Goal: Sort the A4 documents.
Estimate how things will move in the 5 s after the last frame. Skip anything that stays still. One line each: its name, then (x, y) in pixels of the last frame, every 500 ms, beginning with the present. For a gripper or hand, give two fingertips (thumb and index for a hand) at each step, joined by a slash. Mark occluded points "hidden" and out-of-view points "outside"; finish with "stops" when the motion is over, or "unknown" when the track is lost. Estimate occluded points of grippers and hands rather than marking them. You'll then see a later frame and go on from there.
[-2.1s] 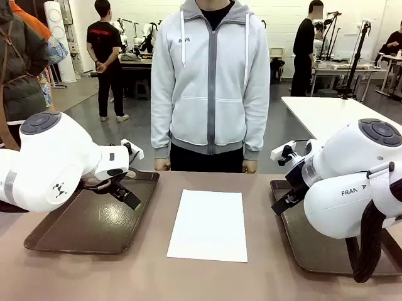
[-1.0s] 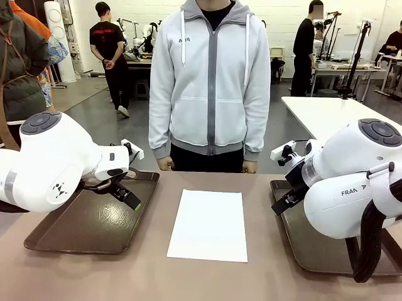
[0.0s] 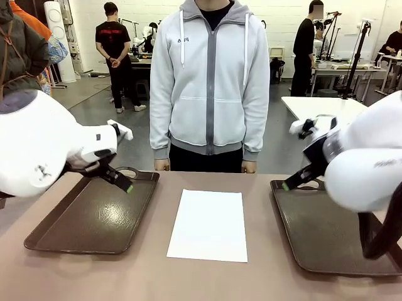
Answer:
hand on the left: (168, 170)/(163, 172) (168, 170)/(163, 172) (165, 170)/(160, 171) (163, 169)/(158, 170) (162, 169)/(158, 170) (164, 169)/(160, 171) (163, 169)/(159, 170) (161, 169)/(157, 170) (164, 171)/(157, 172) (182, 181)/(168, 185) (200, 191)/(179, 198)
robot's left gripper: (131, 192)/(110, 179) (106, 158)/(85, 150) (76, 149)/(61, 146) (76, 155)/(62, 153) (69, 158)/(53, 155) (59, 160)/(43, 157) stops
robot's right gripper: (308, 178)/(284, 189) (340, 155)/(321, 160) (363, 150)/(345, 153) (357, 151)/(339, 156) (358, 152)/(340, 157) (362, 152)/(344, 156) stops

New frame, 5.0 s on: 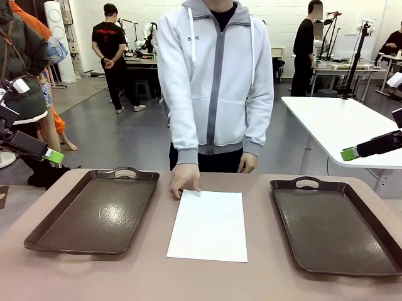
white A4 sheet: (209, 226) (207, 226) (204, 217) (199, 196) (199, 172) (204, 158) (202, 156) (210, 154) (210, 157) (210, 160) (210, 162)
hand on the left: (200, 191)/(179, 198) (195, 196)/(179, 194) (187, 188)/(179, 186) (179, 173)/(172, 174) (177, 159)/(170, 161) (181, 152)/(173, 155) (188, 151)/(178, 153) (192, 151)/(185, 155) (192, 150)/(184, 153) (191, 148)/(184, 151) (191, 147)/(184, 150)
hand on the right: (239, 172)/(244, 172) (243, 169)/(246, 172) (236, 167)/(235, 170) (222, 163)/(221, 168) (217, 155)/(220, 161) (216, 152)/(223, 154) (223, 151)/(230, 154) (226, 152)/(232, 156) (226, 150)/(233, 154) (226, 149)/(233, 152) (226, 148)/(234, 151)

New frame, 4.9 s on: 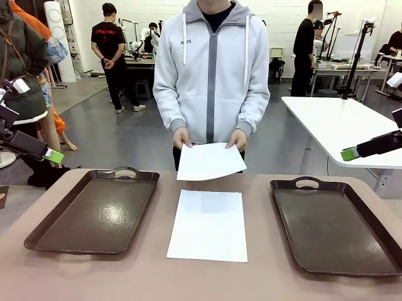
white A4 sheet: (210, 162) (211, 161) (212, 162) (217, 164) (222, 164) (220, 165) (215, 163) (212, 162) stops
hand on the left: (191, 147)/(184, 150) (192, 147)/(184, 150) (181, 148)/(171, 154) (136, 154)/(117, 169) (137, 154)/(118, 169) (139, 154)/(120, 166) (139, 154)/(121, 165) (140, 154)/(122, 165) (142, 154)/(124, 165) stops
hand on the right: (226, 147)/(234, 150) (227, 148)/(235, 151) (228, 149)/(236, 152) (228, 152)/(236, 154) (232, 151)/(240, 153) (234, 151)/(243, 153) (232, 150)/(241, 153) stops
robot's left gripper: (60, 160)/(45, 157) (60, 160)/(45, 157) (60, 160)/(45, 157) (60, 160)/(45, 157) (60, 160)/(45, 157) (60, 160)/(45, 157) (62, 161)/(46, 158) (103, 157)/(86, 166) (150, 148)/(136, 165) (169, 148)/(160, 168) (179, 154)/(170, 174)

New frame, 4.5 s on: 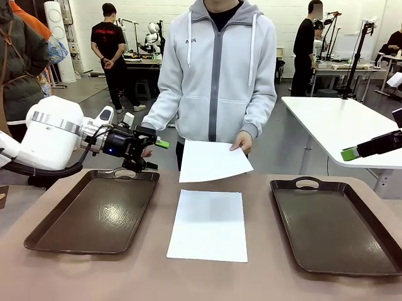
white A4 sheet: (212, 161) (211, 160) (209, 159) (207, 158) (206, 158) (206, 158) (206, 158) (205, 158) (205, 157) (203, 159) (203, 160)
robot's left gripper: (169, 148)/(160, 168) (179, 154)/(170, 174) (190, 157)/(181, 177) (193, 146)/(185, 167) (193, 144)/(187, 166) (192, 145)/(189, 164) (194, 149)/(191, 161) (193, 155)/(193, 156) (192, 155)/(192, 155) stops

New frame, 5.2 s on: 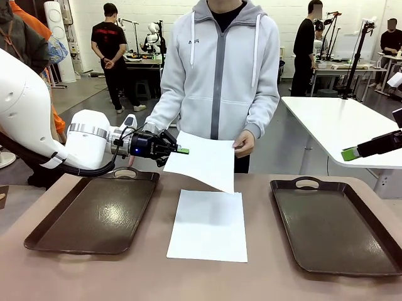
white A4 sheet: (203, 160) (203, 160) (202, 162) (183, 169) (143, 181) (127, 189) (119, 195) (111, 200) (107, 201) stops
hand on the left: (145, 154)/(129, 167) (145, 154)/(129, 167) (145, 154)/(130, 167) (145, 154)/(130, 167) (145, 154)/(130, 166) (144, 154)/(130, 166) (144, 154)/(131, 166) (144, 154)/(132, 166) (144, 154)/(134, 166) (157, 159)/(148, 167) (169, 163)/(163, 168)
hand on the right: (233, 146)/(234, 152) (235, 146)/(234, 152) (235, 147)/(234, 152) (234, 147)/(231, 152) (232, 147)/(229, 152) (232, 147)/(229, 152) (231, 148)/(229, 152) (231, 148)/(229, 152) (231, 147)/(229, 152) (236, 156)/(237, 160) (241, 165)/(244, 168)
robot's left gripper: (190, 154)/(190, 154) (190, 154)/(190, 154) (190, 154)/(190, 154) (181, 158)/(181, 158) (136, 167)/(136, 168) (113, 179)/(113, 179) (103, 187)/(103, 187) (101, 190)/(100, 190) (96, 191)/(95, 191) (97, 190)/(94, 192) (97, 183)/(83, 194)

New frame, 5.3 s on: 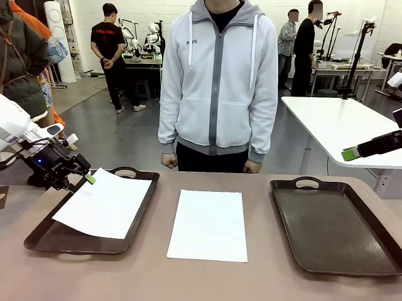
hand on the left: (176, 166)/(171, 168) (176, 166)/(171, 168) (176, 166)/(171, 168) (176, 166)/(171, 168) (177, 165)/(173, 167) (179, 163)/(174, 165) (184, 158)/(180, 162) (195, 150)/(191, 158) (189, 145)/(184, 153) (189, 158)/(182, 165) (188, 181)/(179, 186)
hand on the right: (244, 171)/(249, 172) (243, 171)/(247, 173) (244, 171)/(248, 173) (244, 171)/(249, 173) (242, 169)/(247, 172) (239, 166)/(244, 169) (234, 161)/(239, 165) (227, 151)/(232, 161) (237, 152)/(240, 159) (235, 156)/(239, 162) (234, 156)/(238, 160)
robot's left gripper: (94, 182)/(77, 193) (93, 177)/(74, 189) (94, 176)/(74, 188) (94, 176)/(74, 188) (94, 176)/(74, 188) (94, 176)/(74, 188) (124, 155)/(105, 159) (92, 132)/(79, 130) (68, 128)/(57, 122) stops

